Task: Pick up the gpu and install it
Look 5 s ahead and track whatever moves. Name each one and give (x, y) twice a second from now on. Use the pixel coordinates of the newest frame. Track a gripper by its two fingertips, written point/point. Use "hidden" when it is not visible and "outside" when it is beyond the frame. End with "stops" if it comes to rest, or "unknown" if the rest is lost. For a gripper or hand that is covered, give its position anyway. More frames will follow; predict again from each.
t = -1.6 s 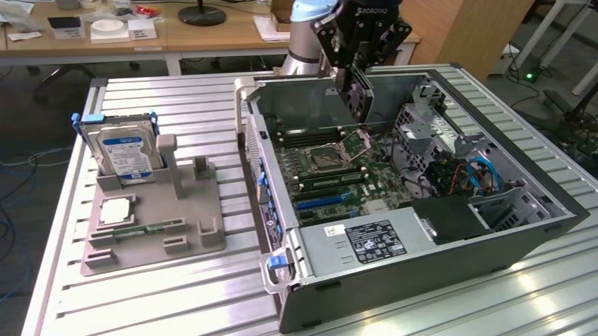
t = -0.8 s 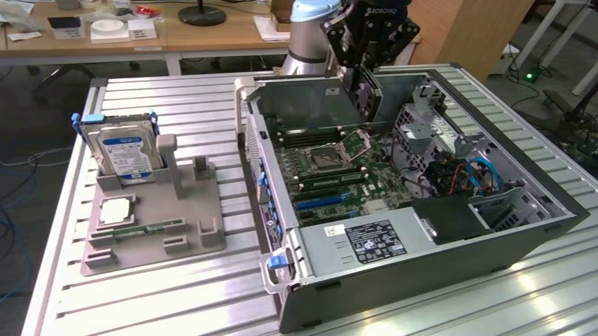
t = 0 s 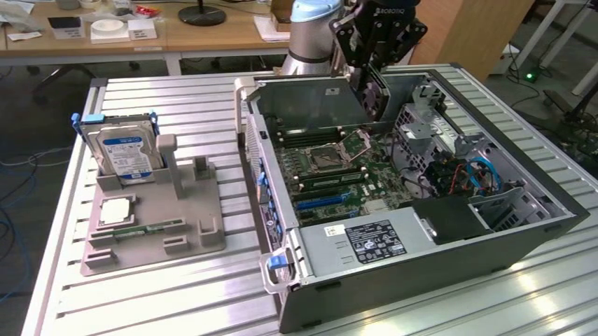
graphics card: (366, 84) (369, 84) (372, 83) (375, 83) stops
gripper: (367, 87)/(356, 88) (372, 87)/(361, 88) (376, 87)/(366, 87) (381, 86)/(371, 87) stops

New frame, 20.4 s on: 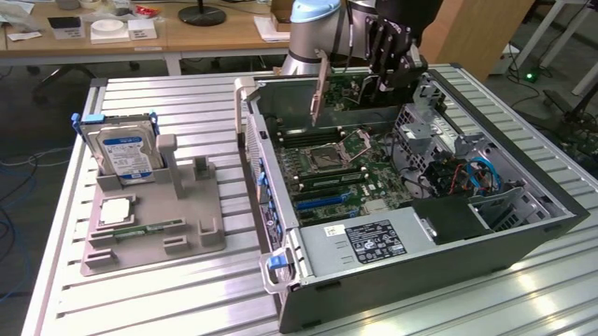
graphics card: (365, 91) (365, 92) (364, 93) (363, 94) (363, 94) (363, 95) (363, 97) (362, 99) (361, 101) (360, 103) (359, 105)
gripper: (372, 94)/(376, 101) (370, 94)/(375, 101) (370, 95)/(374, 102) (370, 97)/(375, 104) (370, 97)/(374, 105) (370, 98)/(374, 106) (369, 99)/(374, 107) (369, 101)/(373, 108) (368, 103)/(372, 110) (367, 106)/(371, 113) (365, 109)/(369, 116)

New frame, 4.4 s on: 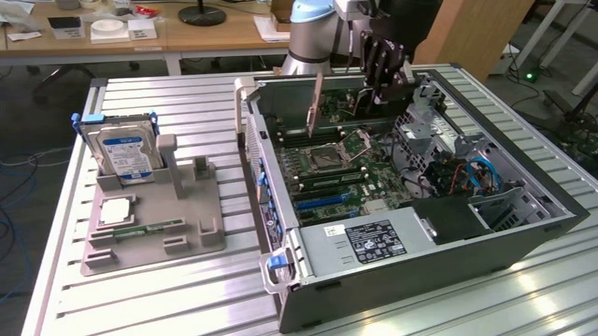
graphics card: (361, 103) (359, 105) (358, 107) (356, 109) (354, 112) (349, 116) (348, 120) (343, 125) (338, 130) (338, 136) (338, 142)
gripper: (367, 105)/(371, 112) (365, 108)/(369, 116) (363, 111)/(367, 119) (362, 113)/(367, 120) (359, 115)/(364, 122) (355, 118)/(359, 125) (354, 124)/(358, 131) (349, 128)/(352, 136) (346, 135)/(349, 142) (348, 145)/(351, 153) (348, 151)/(351, 159)

